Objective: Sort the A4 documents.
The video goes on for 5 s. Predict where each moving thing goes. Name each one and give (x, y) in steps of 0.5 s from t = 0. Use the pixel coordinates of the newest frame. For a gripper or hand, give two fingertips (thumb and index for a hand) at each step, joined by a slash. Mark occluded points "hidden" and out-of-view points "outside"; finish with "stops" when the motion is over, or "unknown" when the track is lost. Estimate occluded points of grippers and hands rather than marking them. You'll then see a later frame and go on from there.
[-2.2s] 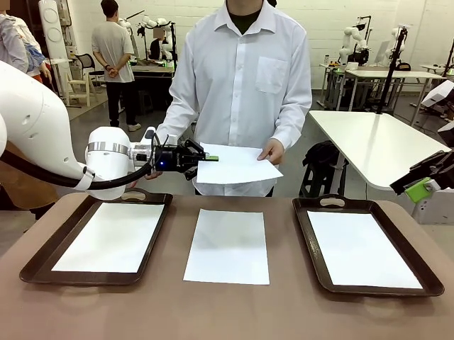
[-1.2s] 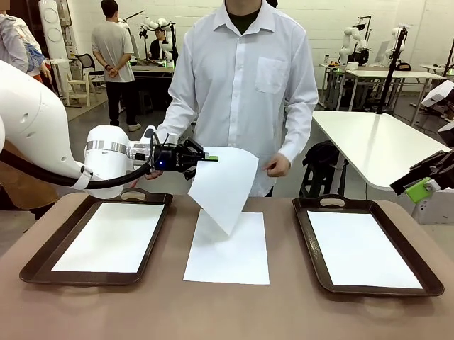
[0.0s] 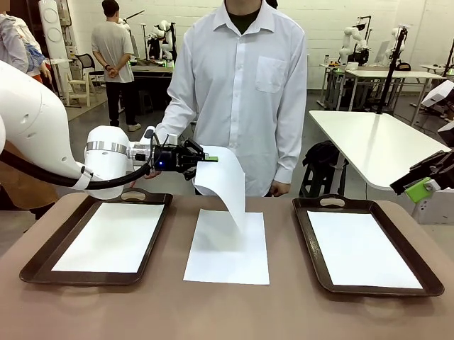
white A4 paper sheet: (226, 181) (219, 183) (170, 191) (153, 198) (144, 209) (137, 220) (130, 228) (121, 229) (115, 231) (111, 232) (109, 233)
hand on the left: (147, 176)/(130, 187) (147, 176)/(131, 186) (148, 176)/(131, 186) (150, 176)/(132, 185) (151, 175)/(132, 184) (153, 175)/(132, 184) (153, 176)/(131, 185) (162, 178)/(145, 187) (186, 182)/(183, 186) (192, 187)/(190, 190) (194, 190)/(190, 194)
robot's left gripper: (219, 162)/(219, 162) (214, 159)/(214, 160) (172, 165)/(172, 165) (154, 171)/(154, 171) (143, 181)/(143, 181) (136, 199)/(136, 199) (121, 211)/(121, 211) (110, 213)/(110, 213) (108, 213)/(107, 213) (109, 212)/(103, 216) (107, 208)/(88, 218)

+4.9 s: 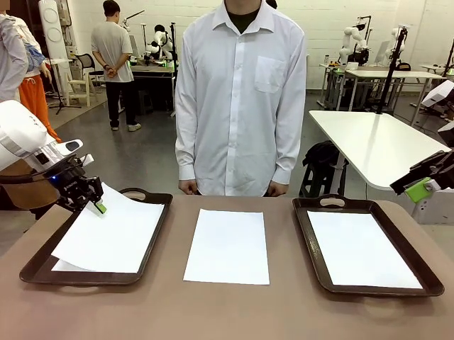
robot's left gripper: (107, 210)/(91, 218) (107, 205)/(85, 215) (106, 199)/(80, 212) (106, 200)/(80, 213) (106, 200)/(81, 213) (107, 199)/(82, 211) (109, 167)/(82, 168) (97, 153)/(73, 150) (92, 149)/(78, 137) stops

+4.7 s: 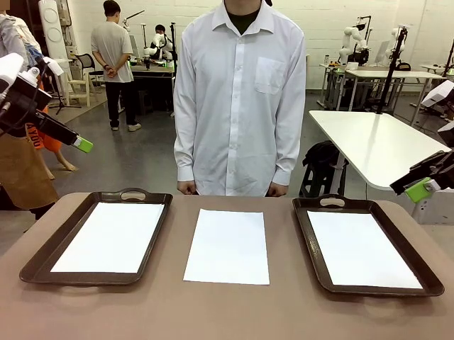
white A4 paper sheet: (228, 246) (228, 246) (228, 246) (228, 246) (231, 227) (229, 209) (226, 191) (223, 173) (218, 176) (215, 175) (211, 172)
hand on the left: (192, 191)/(189, 195) (192, 191)/(188, 194) (192, 175)/(189, 180) (206, 209)/(195, 216) (197, 191)/(196, 196) (199, 180)/(196, 185) (201, 170)/(196, 174) (202, 159)/(196, 164) (195, 160)/(188, 165) (191, 159)/(183, 164) (189, 157)/(180, 161)
hand on the right: (269, 193)/(272, 197) (268, 193)/(272, 197) (262, 172)/(265, 177) (262, 199)/(273, 215) (258, 195)/(260, 210) (255, 183)/(259, 195) (253, 172)/(258, 180) (251, 160)/(258, 165) (293, 171)/(310, 180) (319, 179)/(341, 190) (327, 182)/(350, 194)

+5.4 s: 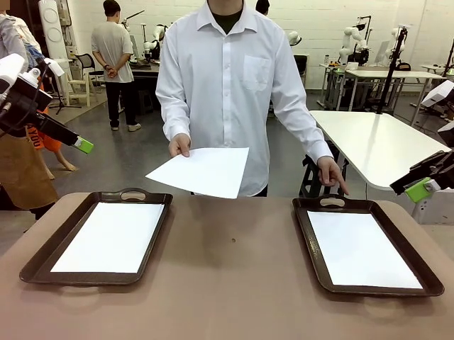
white A4 paper sheet: (206, 171) (210, 168) (211, 167) (209, 166) (209, 166) (213, 167) (216, 170) stops
hand on the left: (187, 156)/(178, 159) (193, 153)/(183, 157) (194, 152)/(185, 156) (193, 151)/(183, 155) (192, 152)/(182, 156) (195, 152)/(185, 157) (197, 154)/(187, 159) stops
hand on the right: (326, 182)/(348, 195) (329, 184)/(350, 197) (330, 185)/(351, 198) (330, 185)/(351, 198) (331, 185)/(351, 198) (332, 185)/(352, 199) (334, 186)/(353, 199) stops
robot's right gripper: (394, 191)/(407, 195) (394, 191)/(407, 195) (357, 189)/(369, 184) (313, 188)/(322, 173) (282, 190)/(289, 169) (252, 189)/(252, 165) (253, 187)/(250, 163) (245, 179)/(245, 154) (238, 180)/(238, 154) (235, 178)/(234, 161) (232, 174)/(232, 168)

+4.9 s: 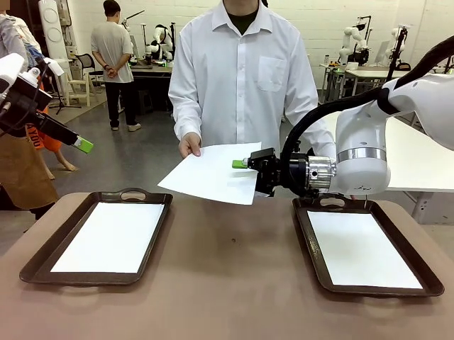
white A4 paper sheet: (217, 173) (217, 171) (217, 171) (221, 175) (228, 180) (227, 180) (232, 180) (275, 195) (320, 206) (345, 213) (348, 224)
hand on the left: (199, 155)/(188, 160) (199, 156)/(189, 160) (194, 158)/(184, 164) (191, 171)/(184, 178) (192, 191)/(189, 195) (195, 193)/(191, 196) stops
robot's right gripper: (232, 175)/(232, 167) (232, 172)/(232, 170) (233, 171)/(233, 170) (233, 169)/(233, 169) (233, 169)/(233, 169) (233, 169)/(233, 169) (236, 171)/(236, 170) (277, 181)/(277, 181) (331, 185)/(331, 185) (348, 200)/(348, 200) (354, 208)/(354, 208)

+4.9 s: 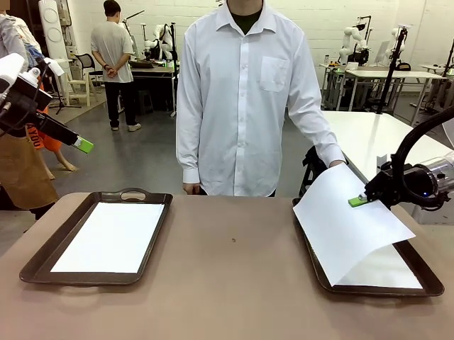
white A4 paper sheet: (348, 222) (352, 232) (352, 238) (350, 239) (351, 242) (357, 243) (360, 244) (361, 245) stops
hand on the right: (337, 188)/(358, 200) (336, 188)/(357, 200) (336, 188)/(357, 200) (336, 188)/(357, 199) (337, 187)/(358, 198) (337, 186)/(358, 196) (337, 186)/(359, 197) (337, 186)/(359, 198) (336, 182)/(355, 193) (333, 175)/(350, 186) (286, 185)/(292, 190)
robot's right gripper: (351, 206)/(351, 206) (360, 214)/(360, 214) (357, 225)/(357, 225) (358, 229)/(358, 229) (355, 235)/(355, 235) (365, 237)/(365, 237) (371, 240)/(367, 237) (380, 240)/(367, 232) (402, 230)/(378, 224) stops

